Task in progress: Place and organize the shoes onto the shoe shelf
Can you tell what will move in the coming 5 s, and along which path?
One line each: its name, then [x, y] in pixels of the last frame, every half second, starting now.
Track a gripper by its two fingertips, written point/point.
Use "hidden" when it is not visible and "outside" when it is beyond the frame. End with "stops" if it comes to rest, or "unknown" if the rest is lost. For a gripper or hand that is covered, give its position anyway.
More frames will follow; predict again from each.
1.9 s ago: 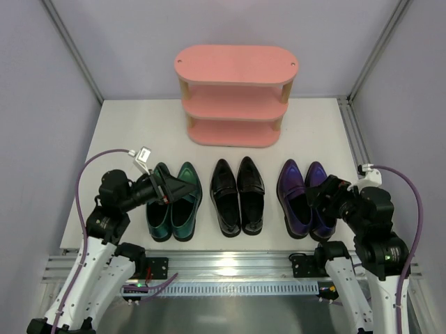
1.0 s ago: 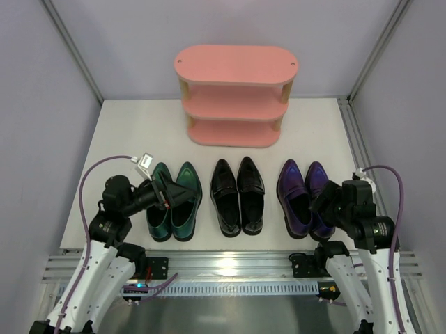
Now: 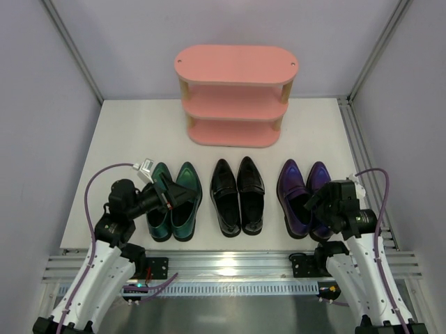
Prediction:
purple loafer: [294, 199] [298, 196] [298, 193] [277, 161] [250, 161] [234, 152] [224, 138] [219, 133] [218, 130] [218, 126] [218, 124]
purple loafer: [321, 201] [327, 208] [327, 205] [306, 168] [277, 163] [262, 151] [253, 136] [249, 132] [248, 129] [249, 127] [249, 125]
robot's left gripper: [187, 198]/[196, 192] [187, 198]/[196, 192] [186, 197]/[195, 192] [184, 198]/[194, 192] [182, 197]/[193, 193] [181, 193]/[191, 189] stops
robot's right gripper: [306, 206]/[324, 221] [307, 218]/[309, 219] [309, 212]/[310, 213] [292, 179]/[293, 179] [267, 179]/[268, 179] [251, 160]/[252, 160] [241, 147]/[242, 147] [236, 144]/[237, 144] [233, 139]/[235, 139] [234, 136]/[236, 136] [234, 135]/[235, 135]

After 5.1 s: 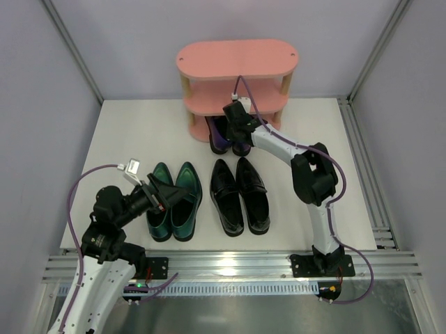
black loafer: [226, 198] [226, 198] [226, 198] [226, 198] [226, 198] [226, 198] [232, 187] [231, 135] [221, 98] [227, 88] [223, 88]
black loafer: [252, 196] [252, 196] [252, 196] [252, 196] [252, 196] [252, 196] [259, 186] [258, 134] [250, 98] [252, 88] [251, 87]
robot's left gripper: [179, 194]/[189, 189] [179, 194]/[189, 189] [180, 194]/[190, 188] [182, 186]/[194, 177] [180, 185]/[191, 178] [180, 188]/[191, 181] stops
robot's right gripper: [233, 135]/[234, 135] [231, 134]/[237, 134] [228, 126]/[247, 127] [243, 125]/[263, 128] [241, 201]/[262, 197] [234, 209]/[248, 207] [252, 211]/[253, 211] [253, 151]/[254, 151] [238, 106]/[240, 105] [242, 95]/[244, 95] [227, 86]/[250, 85]

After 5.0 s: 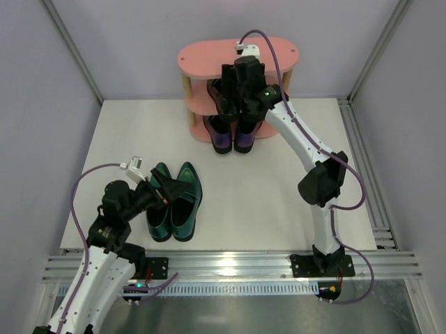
robot's left gripper: [178, 191]/[190, 184] [179, 181]/[190, 172] [174, 170]/[190, 158] [188, 161]/[200, 151] [198, 147]/[202, 137] [200, 134]/[200, 133] [193, 127]/[193, 127] [198, 131]/[198, 131] [207, 125]/[207, 125] [212, 124]/[212, 124] [214, 125]/[214, 125]
robot's right gripper: [227, 86]/[250, 85] [262, 78]/[290, 82] [283, 152]/[308, 157] [272, 154]/[288, 164] [263, 136]/[271, 149] [267, 132]/[267, 133] [270, 125]/[270, 125] [269, 130]/[270, 130] [268, 127]/[269, 127] [263, 122]/[263, 123] [262, 122]/[263, 122]

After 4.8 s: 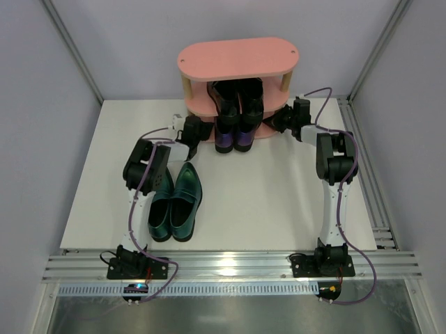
robot's left gripper: [213, 124]/[213, 124] [214, 126]/[214, 126] [215, 128]/[215, 128] [214, 130]/[215, 129] [202, 132]/[205, 120] [208, 155]/[212, 145] [212, 158]/[218, 150] [211, 159]/[217, 152] [209, 160]/[214, 154] [208, 161]/[213, 154] [212, 157]/[213, 155]
robot's right gripper: [262, 122]/[262, 122] [263, 122]/[263, 122] [263, 122]/[263, 122] [264, 124]/[264, 124] [275, 125]/[276, 127] [281, 141]/[286, 150] [248, 148]/[258, 152] [239, 148]/[250, 151] [235, 143]/[244, 150] [235, 146]/[236, 147] [236, 142]/[237, 143]

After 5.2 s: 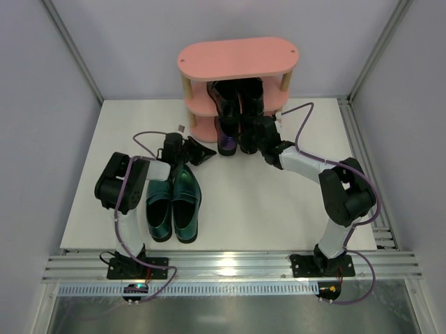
robot's left gripper: [216, 153]/[216, 152] [225, 150]/[225, 149] [227, 148]/[227, 148] [228, 150]/[228, 150] [227, 150]/[227, 150] [228, 144]/[228, 144] [226, 151]/[226, 151] [229, 153]/[229, 153] [229, 151]/[229, 151] [210, 140]/[210, 137] [207, 127]/[207, 126]
robot's right gripper: [234, 137]/[234, 137] [235, 132]/[235, 133] [233, 130]/[233, 131] [231, 126]/[235, 135] [247, 134]/[250, 143] [255, 135]/[258, 145] [251, 133]/[252, 136] [251, 131]/[251, 131] [253, 133]/[254, 136] [272, 135]/[272, 135] [273, 123]/[273, 123]

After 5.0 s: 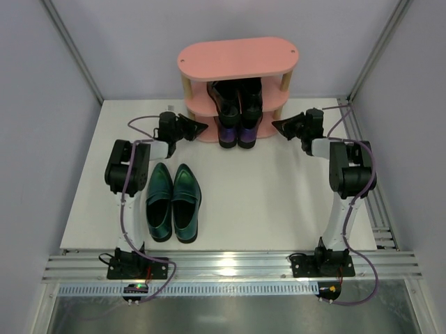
robot's left gripper: [207, 126]/[207, 126] [209, 129]/[209, 129] [215, 131]/[215, 130] [204, 135]/[204, 135] [196, 114]/[196, 113] [211, 103]/[211, 102] [212, 102]/[213, 102] [214, 100]/[214, 99] [214, 97]/[215, 97] [211, 99]/[211, 98] [177, 120]/[186, 112]
robot's right gripper: [273, 123]/[273, 124] [262, 126]/[262, 126] [257, 123]/[257, 123] [276, 142]/[276, 142] [289, 117]/[289, 117] [281, 93]/[281, 93] [269, 97]/[269, 97] [263, 101]/[263, 102] [262, 101]/[262, 102] [266, 106]/[267, 106] [282, 123]/[283, 124]

